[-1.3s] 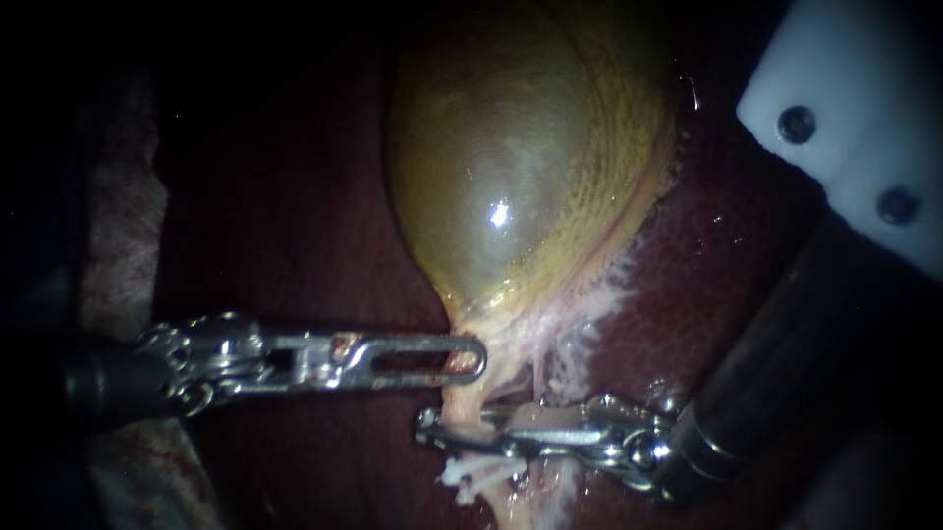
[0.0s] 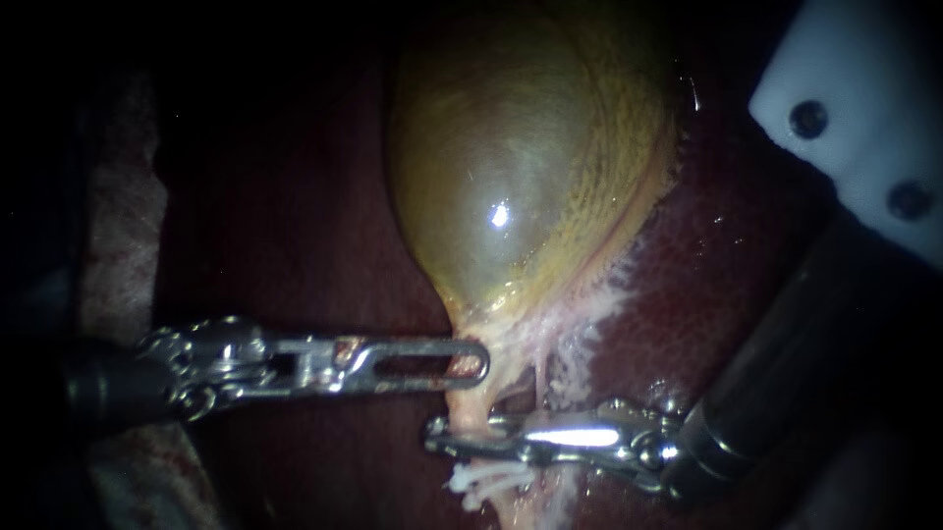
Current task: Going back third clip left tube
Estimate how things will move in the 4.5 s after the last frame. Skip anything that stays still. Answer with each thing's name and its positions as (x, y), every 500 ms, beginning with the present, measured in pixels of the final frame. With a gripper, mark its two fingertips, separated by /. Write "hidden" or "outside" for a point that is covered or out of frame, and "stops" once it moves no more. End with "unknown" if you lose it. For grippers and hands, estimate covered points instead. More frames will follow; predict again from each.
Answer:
white surgical clip: (467, 434) (469, 430) (472, 426) (473, 424) (473, 424) (473, 423) (475, 423) (477, 423) (498, 421) (519, 420)
left gripper: (488, 359)/(483, 367) (488, 356)/(484, 363) (489, 352)/(484, 360) (489, 350)/(485, 358) (489, 351)/(485, 359) (489, 351)/(485, 358) (491, 350)/(486, 358) (494, 350)/(489, 358) (518, 353)/(513, 360) (543, 355)/(537, 363)
right gripper: (430, 425)/(427, 443) (443, 427)/(440, 456) (455, 428)/(453, 469) (473, 423)/(469, 473) (514, 406)/(509, 463) (568, 388)/(568, 450) (600, 373)/(602, 440) (619, 359)/(619, 434) stops

